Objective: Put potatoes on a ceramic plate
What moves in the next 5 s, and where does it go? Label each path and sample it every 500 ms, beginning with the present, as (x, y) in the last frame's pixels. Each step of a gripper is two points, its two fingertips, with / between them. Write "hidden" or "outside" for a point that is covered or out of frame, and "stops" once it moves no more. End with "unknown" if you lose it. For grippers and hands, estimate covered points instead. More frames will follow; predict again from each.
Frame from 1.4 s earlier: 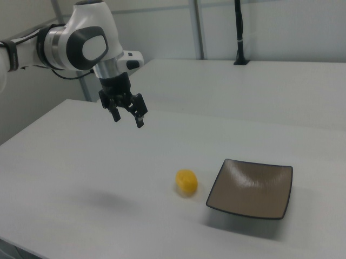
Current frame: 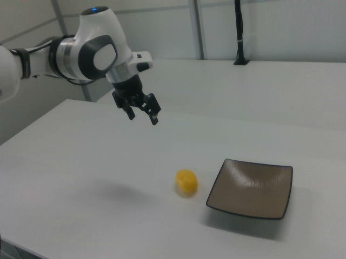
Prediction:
yellow potato: (187, 182) (187, 182) (187, 182) (187, 182) (187, 182) (188, 174) (190, 166) (204, 167) (225, 175) (246, 183) (247, 184)
gripper: (155, 123)/(134, 119) (171, 133)/(147, 135) (184, 148)/(159, 157) (194, 158)/(170, 170) (200, 173)/(177, 186) (199, 179)/(183, 188) (201, 168)/(184, 178) (214, 156)/(196, 165) (244, 166)/(225, 175) (253, 163)/(226, 175) (241, 156)/(212, 164)

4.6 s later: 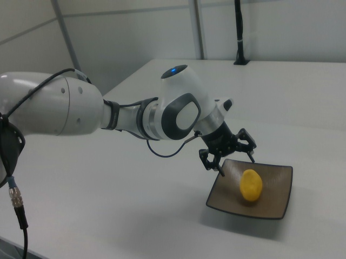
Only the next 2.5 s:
yellow potato: (251, 185) (246, 184) (241, 183) (242, 184) stops
gripper: (253, 161)/(226, 174) (229, 152)/(199, 157) (173, 144)/(146, 138) (142, 131)/(119, 124) (147, 125)/(124, 121) (156, 120)/(134, 116)

